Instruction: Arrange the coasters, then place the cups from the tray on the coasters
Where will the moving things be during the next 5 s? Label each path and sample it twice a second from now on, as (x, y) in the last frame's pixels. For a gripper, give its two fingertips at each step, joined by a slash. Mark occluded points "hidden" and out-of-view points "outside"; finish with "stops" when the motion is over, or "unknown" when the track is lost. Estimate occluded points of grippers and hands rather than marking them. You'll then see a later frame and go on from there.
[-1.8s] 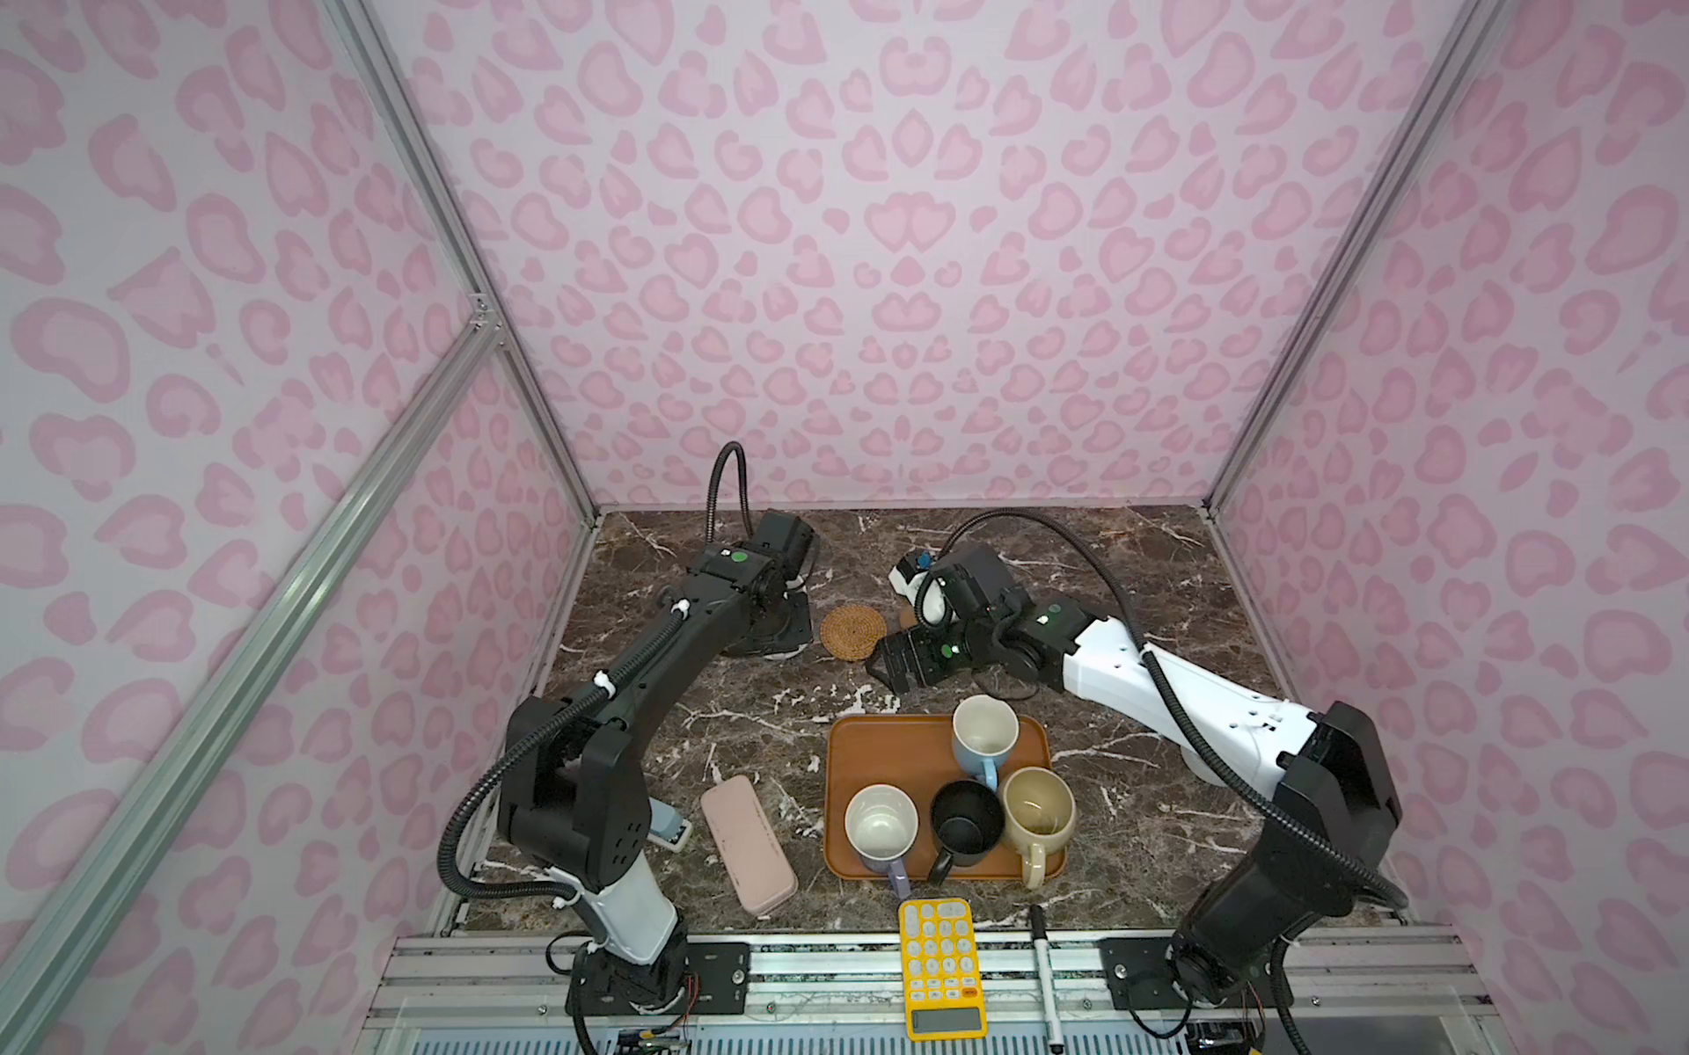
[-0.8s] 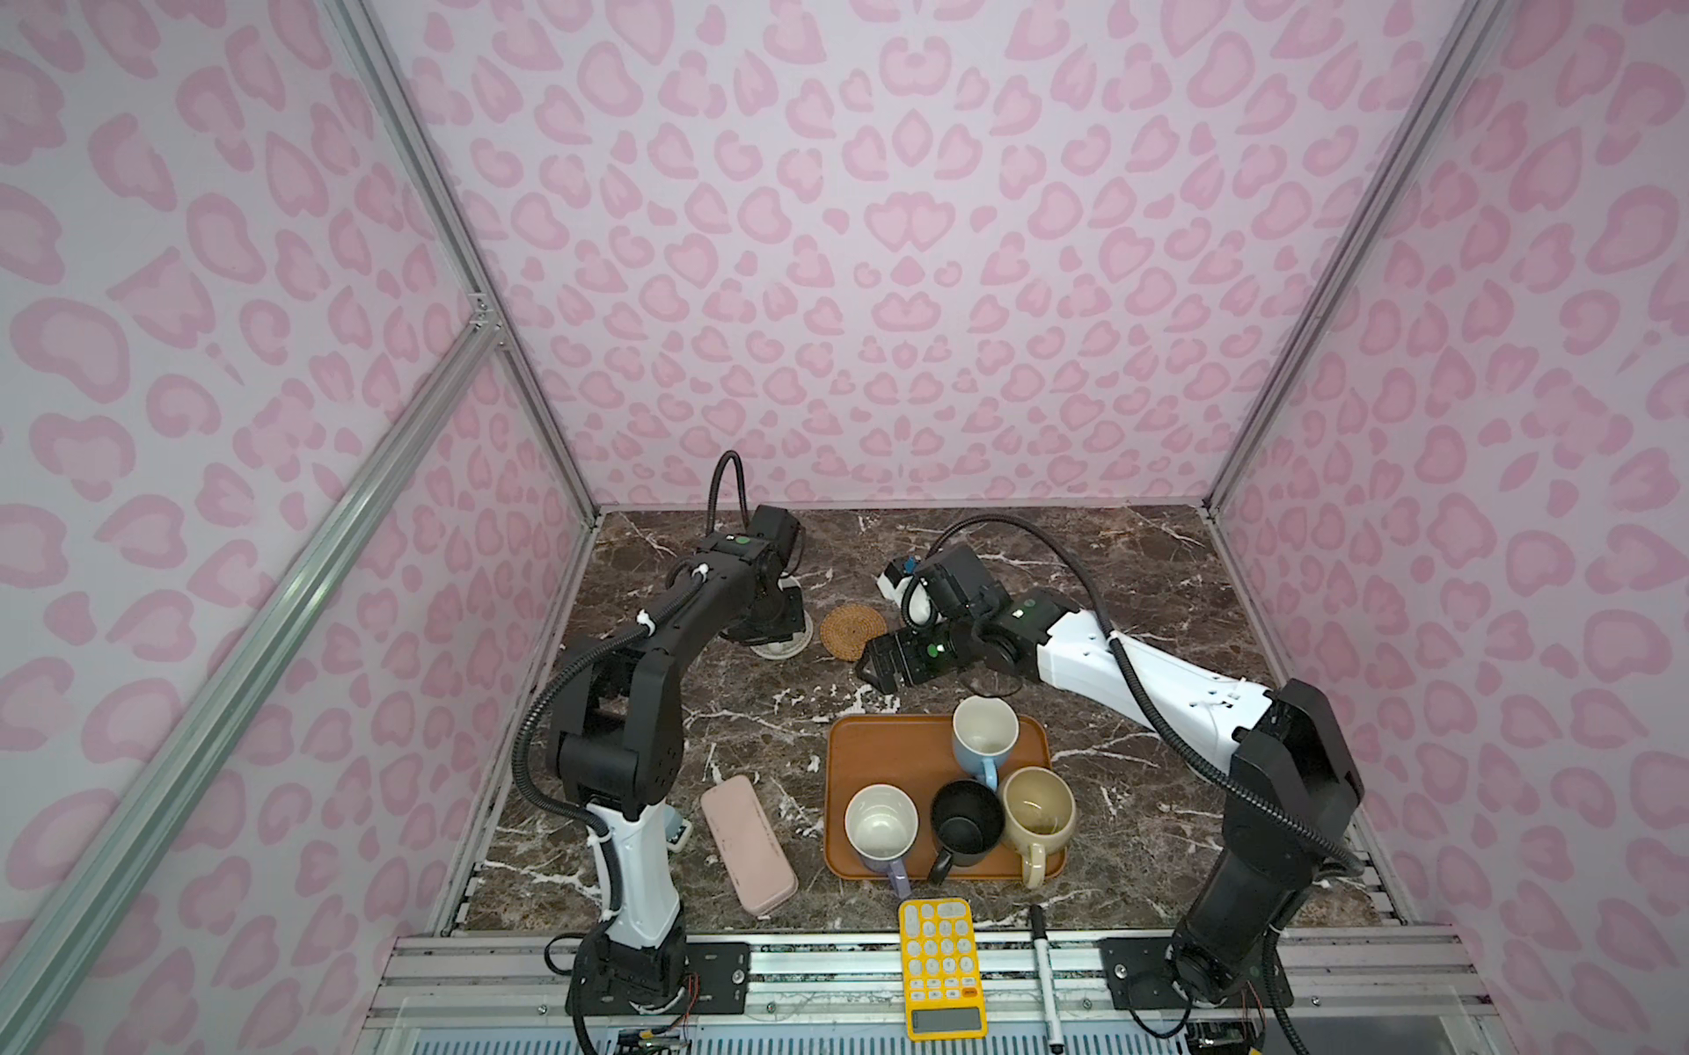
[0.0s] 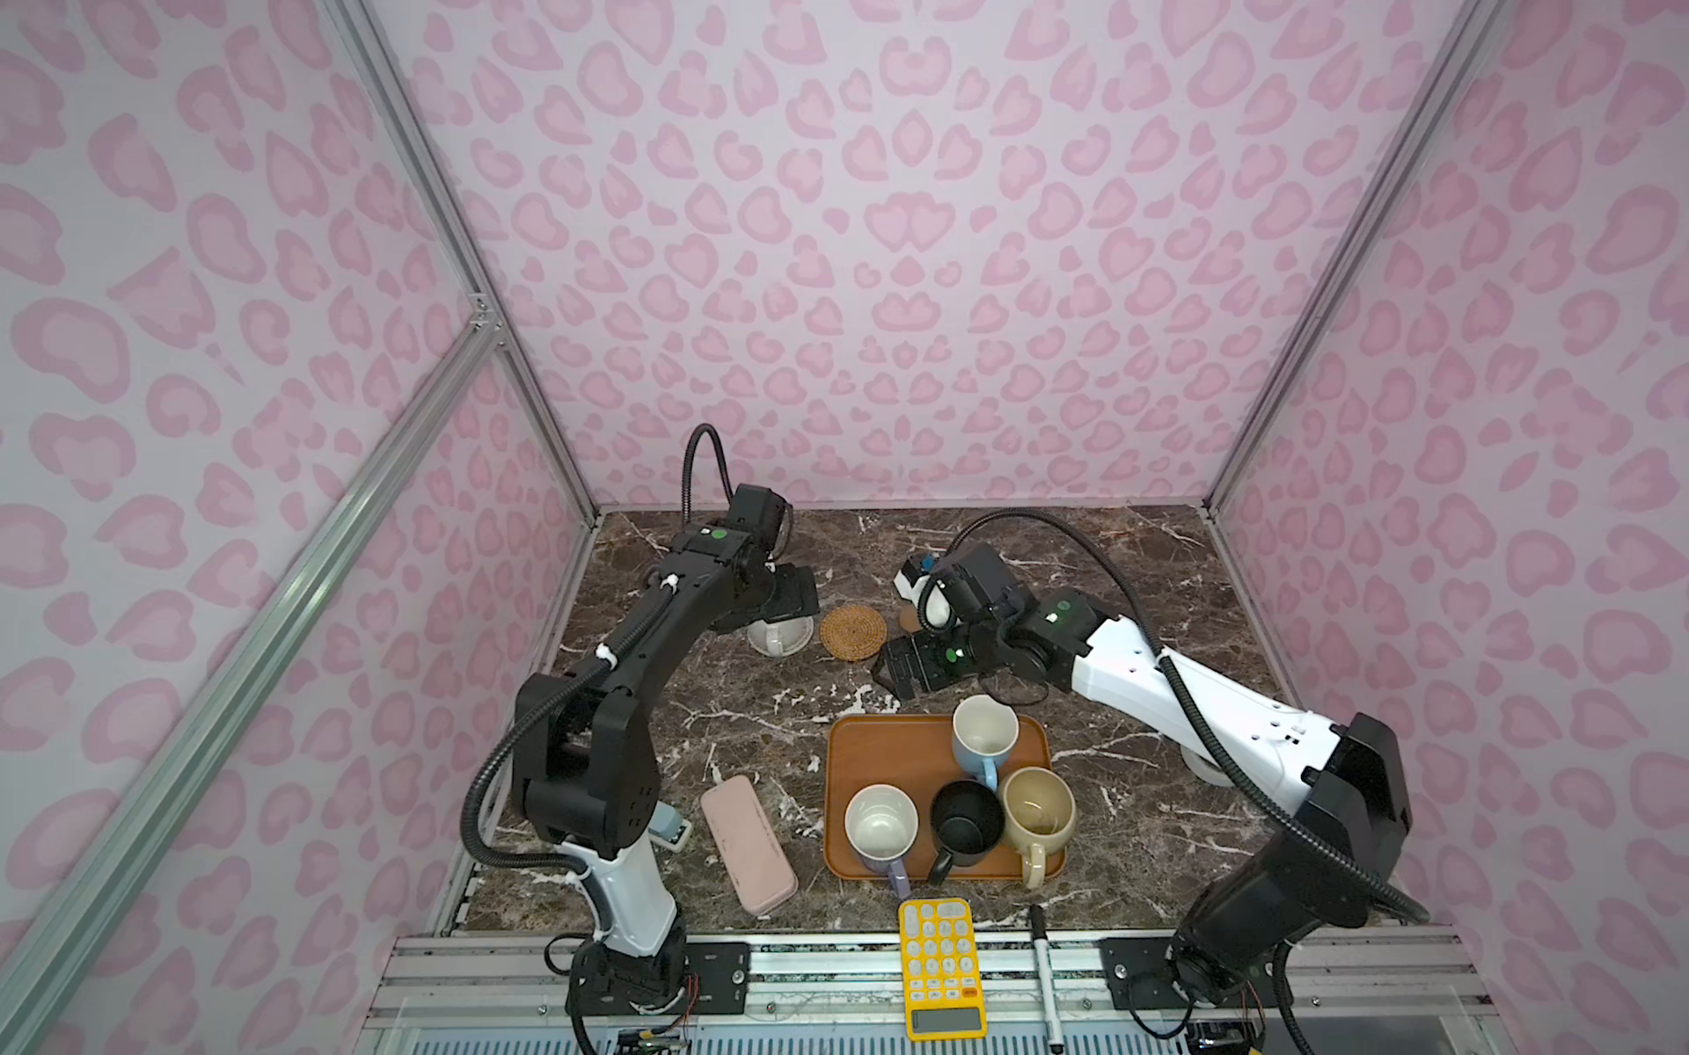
light blue mug: (984, 736) (984, 736) (983, 736) (982, 734) (979, 732) (977, 725) (975, 718) (967, 705) (946, 663) (901, 618) (868, 601)
robot's left gripper: (747, 619)/(809, 606) (767, 609)/(831, 590) (831, 697)/(897, 684) (863, 742)/(930, 732) (868, 740)/(936, 727) (862, 742)/(929, 727) (853, 744)/(919, 727) (843, 744)/(909, 725) (821, 719)/(887, 694) (776, 684)/(841, 654) (761, 686)/(823, 652)
robot's right gripper: (875, 674)/(933, 653) (944, 714)/(1007, 695) (984, 745)/(1017, 738) (993, 767)/(1005, 764) (983, 772)/(999, 769) (979, 765)/(994, 763) (973, 757)/(988, 754) (979, 751)/(986, 750) (962, 708)/(970, 706) (902, 646)/(909, 644) (871, 634)/(878, 633)

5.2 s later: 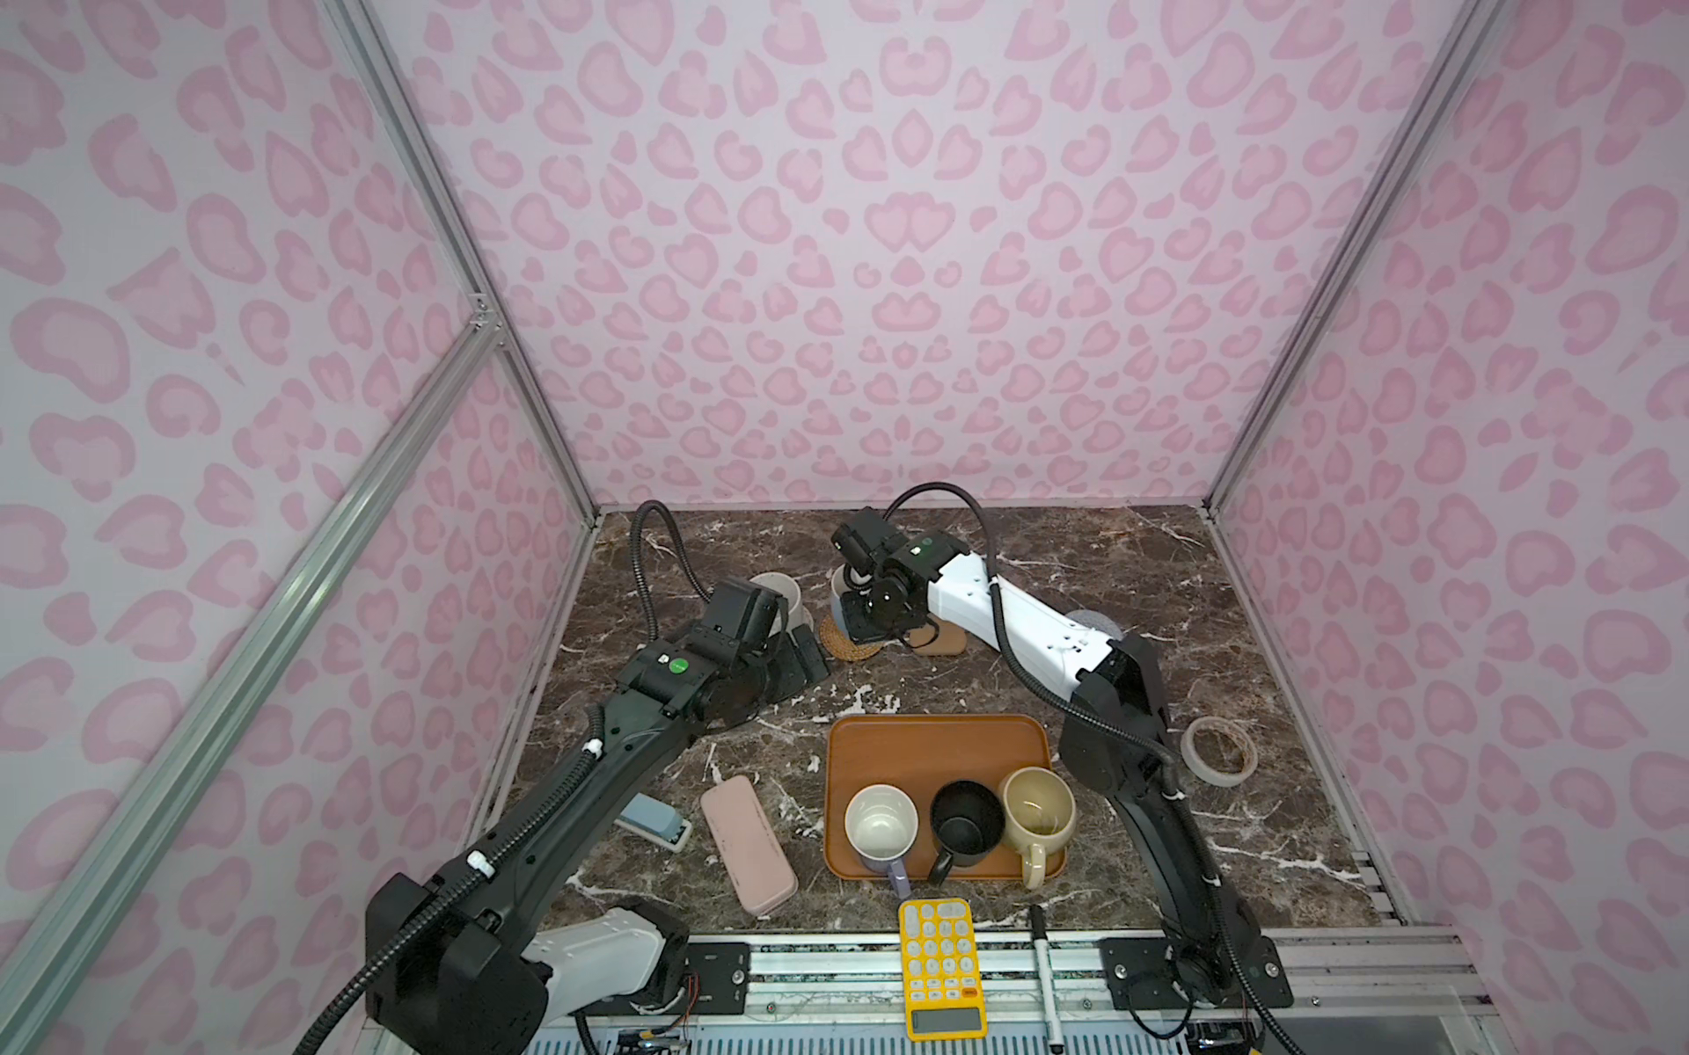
robot's left gripper: (762, 692)/(824, 658) (759, 703)/(820, 669) (757, 712)/(819, 679) (750, 717)/(812, 683) (750, 718)/(811, 683) (767, 718)/(831, 689) (801, 773)/(872, 755) (831, 834)/(908, 828) (838, 860)/(916, 865) (833, 870)/(903, 878) (856, 866)/(892, 872)
robot's right gripper: (862, 630)/(868, 629) (862, 630)/(869, 629) (861, 628)/(867, 627) (851, 633)/(874, 629) (845, 634)/(869, 630) (840, 611)/(902, 604) (894, 639)/(962, 626) (952, 708)/(1019, 693) (964, 738)/(1028, 722) (967, 751)/(1029, 736) (975, 766)/(1036, 753)

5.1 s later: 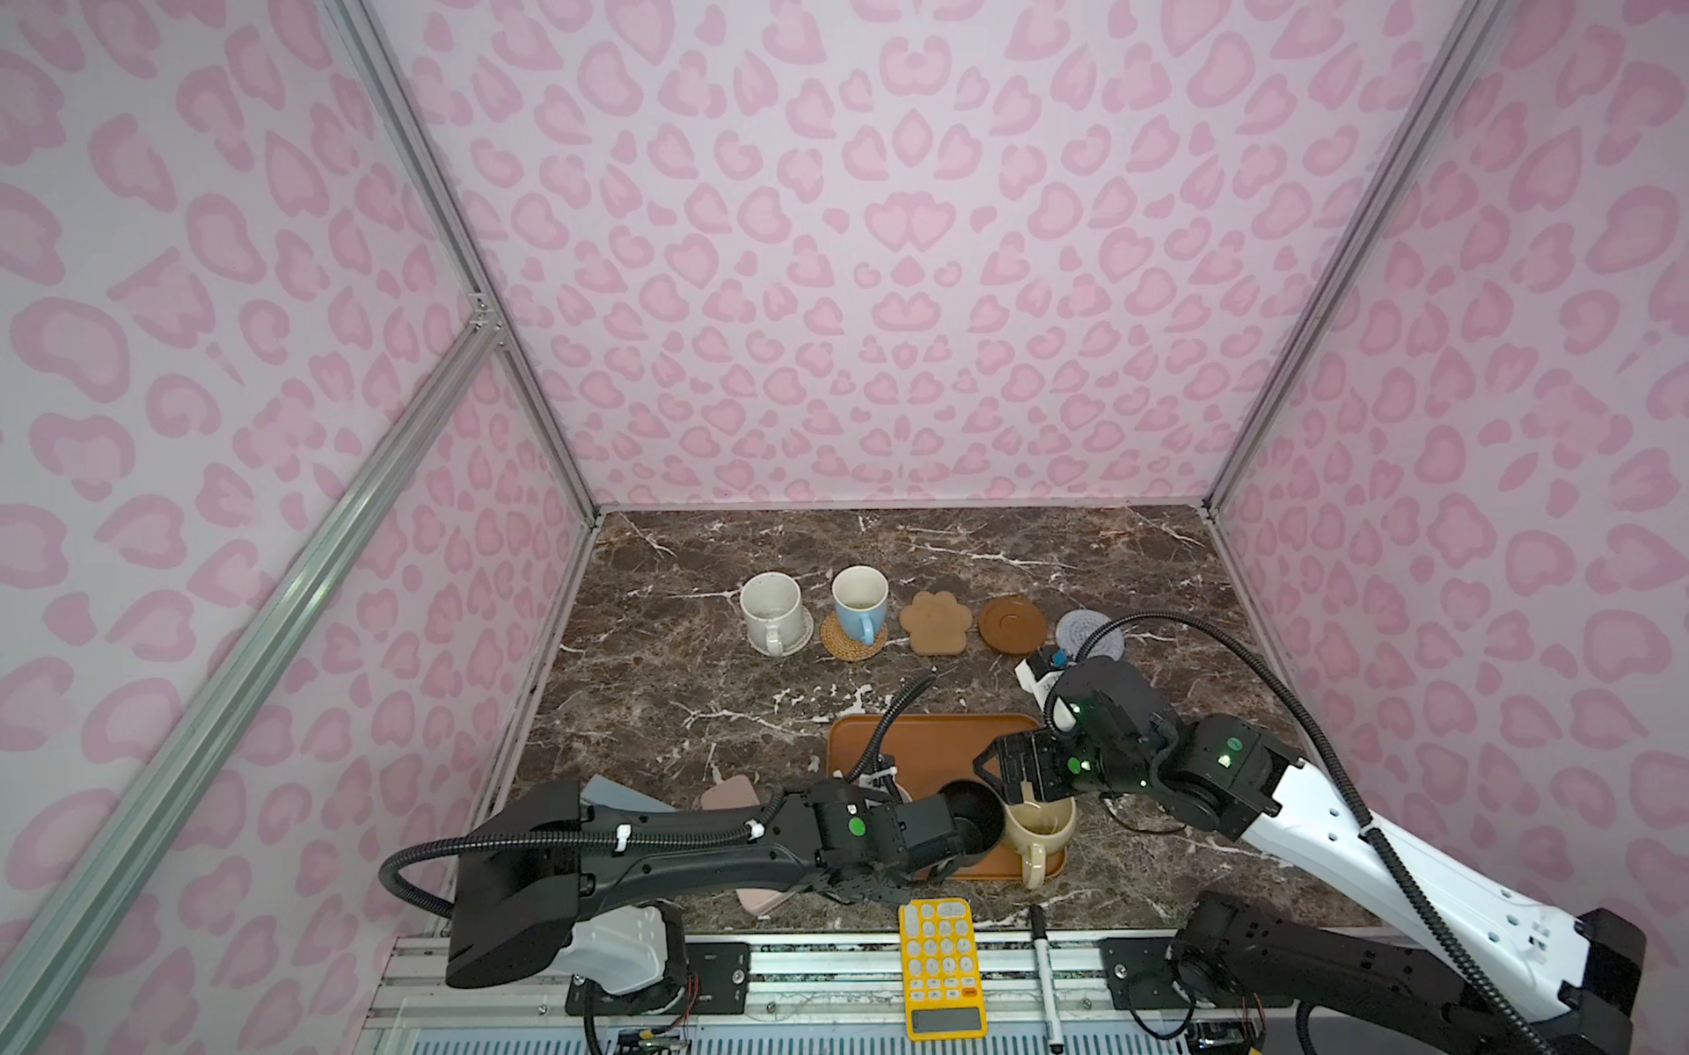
purple mug with white interior: (881, 818) (881, 813) (879, 806) (875, 796) (871, 783) hidden hidden hidden hidden hidden hidden
robot's left gripper: (858, 866)/(891, 872) (864, 862)/(885, 866) (870, 859)/(881, 862) (855, 846)/(867, 849) (856, 798)/(868, 799) (871, 740)/(883, 740) (898, 678)/(910, 678) (911, 639)/(922, 639) (923, 627)/(933, 627) stops
robot's right gripper: (975, 767)/(1036, 754) (975, 767)/(1035, 756) (976, 772)/(1035, 762) (965, 770)/(1024, 759) (955, 760)/(1012, 747) (984, 714)/(1039, 711) (1020, 677)/(1074, 686) (1029, 658)/(1081, 671) (1020, 636)/(1073, 653) (1004, 628)/(1053, 646) (1000, 627)/(1049, 645)

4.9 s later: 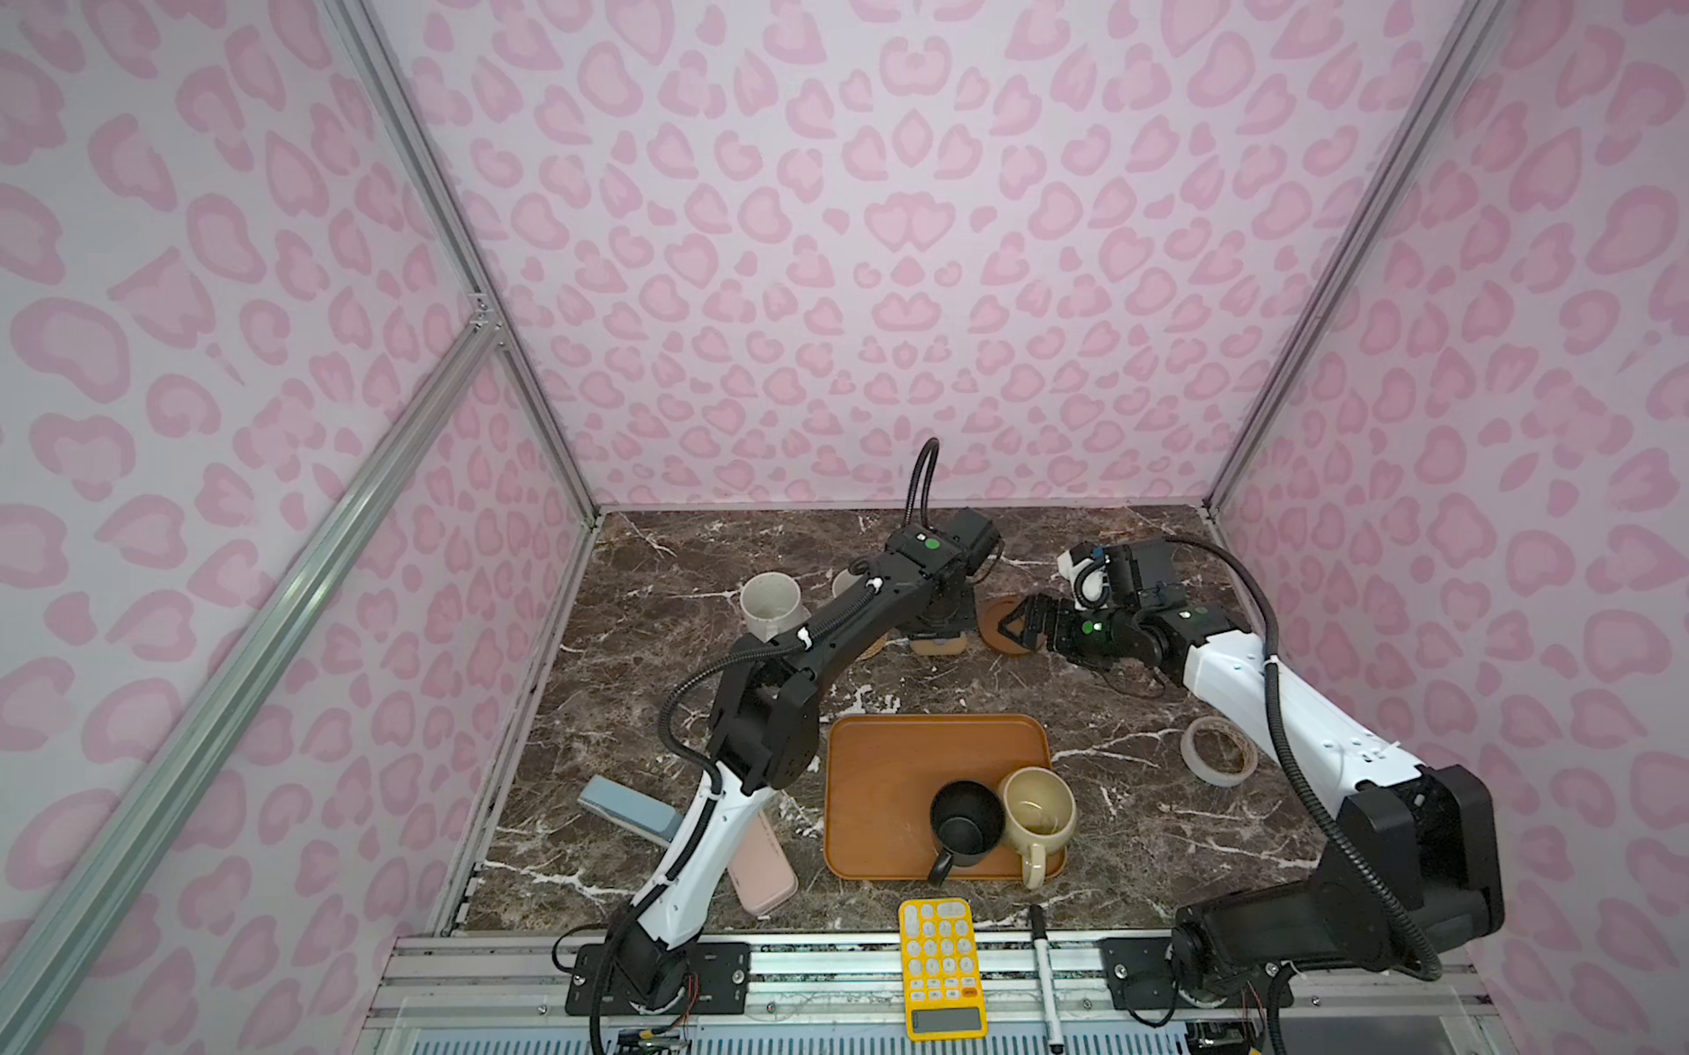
robot's left gripper: (935, 629)/(945, 628) (933, 633)/(942, 632) (934, 634)/(943, 634) (937, 637)/(946, 636) (928, 637)/(964, 635) (925, 623)/(989, 619) (894, 600)/(967, 592) (861, 663)/(933, 654) (834, 756)/(906, 742) (831, 803)/(903, 788) (820, 815)/(892, 796)
robot's right gripper: (1000, 627)/(1050, 644) (1000, 635)/(1050, 653) (998, 651)/(1047, 669) (992, 656)/(1041, 673) (994, 656)/(1044, 670) (1009, 662)/(1065, 672) (1002, 715)/(1063, 706) (974, 817)/(1034, 791) (953, 871)/(1000, 847) (937, 894)/(969, 875) (936, 892)/(961, 879)

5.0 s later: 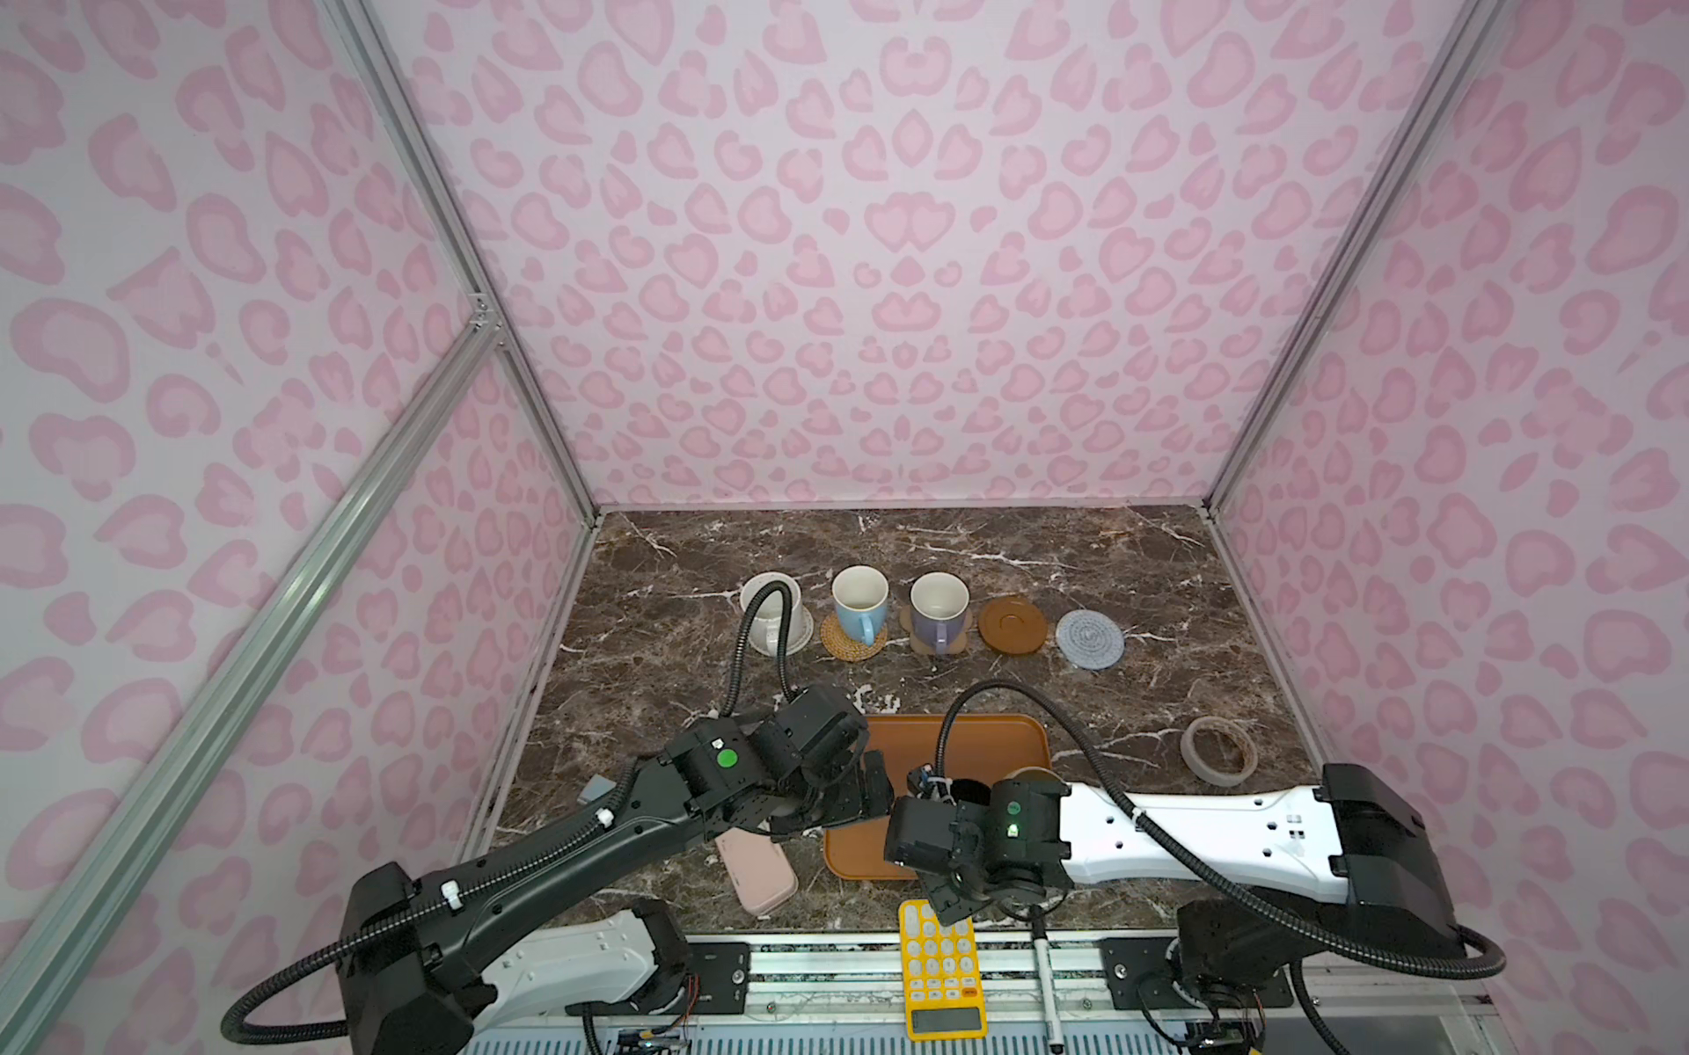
black mug: (963, 818) (961, 809) (961, 801) hidden hidden hidden hidden hidden (943, 755) (942, 736) (949, 705)
robot's left gripper: (820, 815)/(892, 796) (815, 820)/(886, 801) (815, 822)/(886, 802) (806, 826)/(877, 803) (806, 826)/(876, 804) (816, 824)/(882, 799) (826, 816)/(889, 790) (823, 819)/(885, 792) (821, 814)/(883, 785) (821, 803)/(882, 771) (833, 780)/(891, 747)
robot's right gripper: (937, 893)/(963, 879) (945, 883)/(957, 876) (939, 873)/(968, 858) (936, 851)/(970, 837) (954, 844)/(980, 836) (951, 833)/(969, 827) (945, 825)/(969, 819) (945, 809)/(967, 802) (949, 797)/(967, 790) (949, 788)/(956, 785) (950, 759)/(958, 755)

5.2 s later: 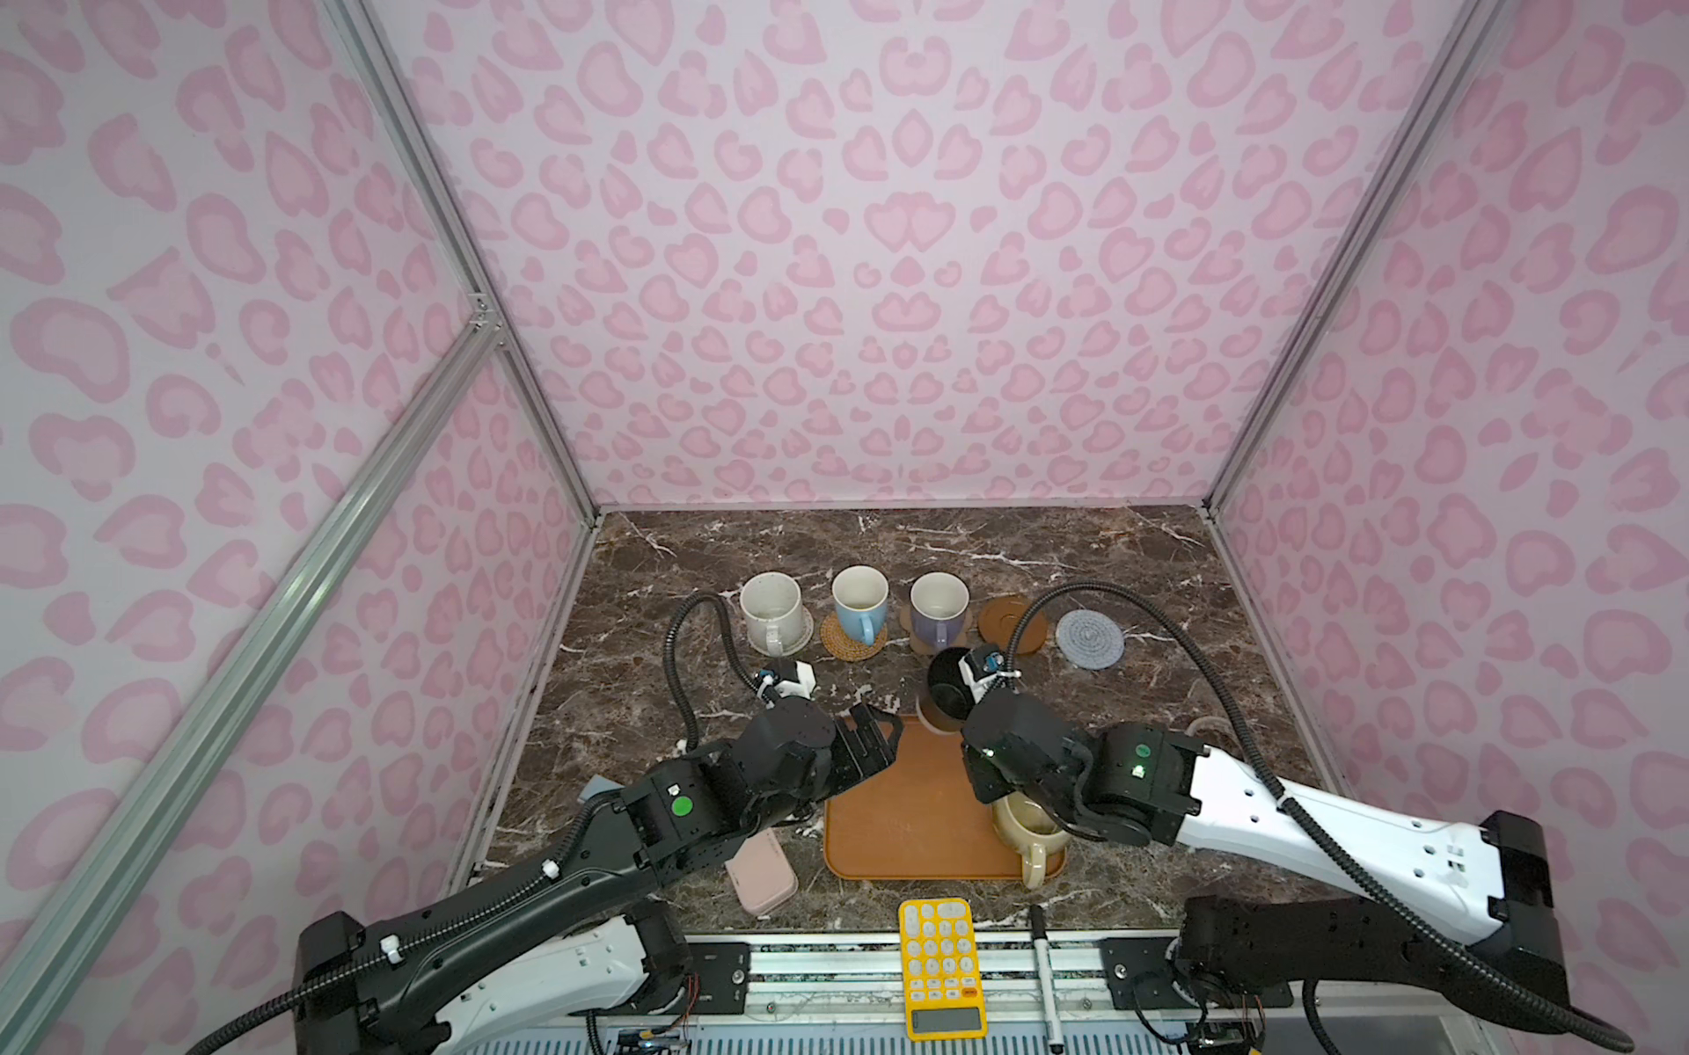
black mug: (953, 691) (1017, 635) (1049, 599) (1043, 591) (1030, 596) stops
robot's left gripper: (845, 755)/(900, 723) (865, 703)/(923, 677) (877, 635)/(936, 611) (902, 607)/(960, 582) stops
robot's right gripper: (969, 733)/(977, 729) (1034, 674)/(1043, 672) (1061, 634)/(1069, 634) (1047, 612)/(1055, 612) (1031, 621)/(1039, 621) (1025, 626)/(1033, 626) (1017, 627)/(1025, 627) (1021, 625)/(1029, 625) (1021, 625)/(1029, 625) (1016, 630)/(1034, 630) (1006, 628)/(1056, 627)

